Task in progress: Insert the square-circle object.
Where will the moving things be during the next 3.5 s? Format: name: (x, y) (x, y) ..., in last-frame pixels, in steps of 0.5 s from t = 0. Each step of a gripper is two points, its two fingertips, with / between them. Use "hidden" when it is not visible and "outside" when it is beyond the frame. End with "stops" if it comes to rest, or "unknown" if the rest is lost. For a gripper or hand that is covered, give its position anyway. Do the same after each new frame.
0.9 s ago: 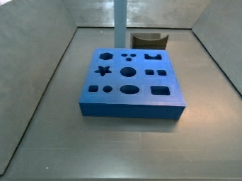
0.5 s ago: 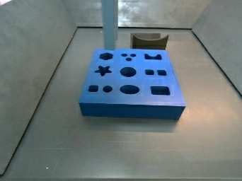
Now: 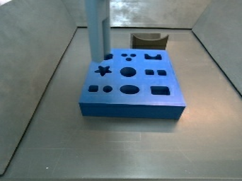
light blue two-pronged square-circle peg: (98, 23) (96, 33) (94, 44) (96, 56) (99, 59) (99, 63) (98, 69) (96, 73)
gripper: outside (103, 16)/(88, 11) (99, 36)/(92, 27) (95, 48)/(95, 38) (101, 51)/(102, 41) (98, 61)/(102, 51) (98, 64)/(102, 54) (94, 72)/(98, 61)

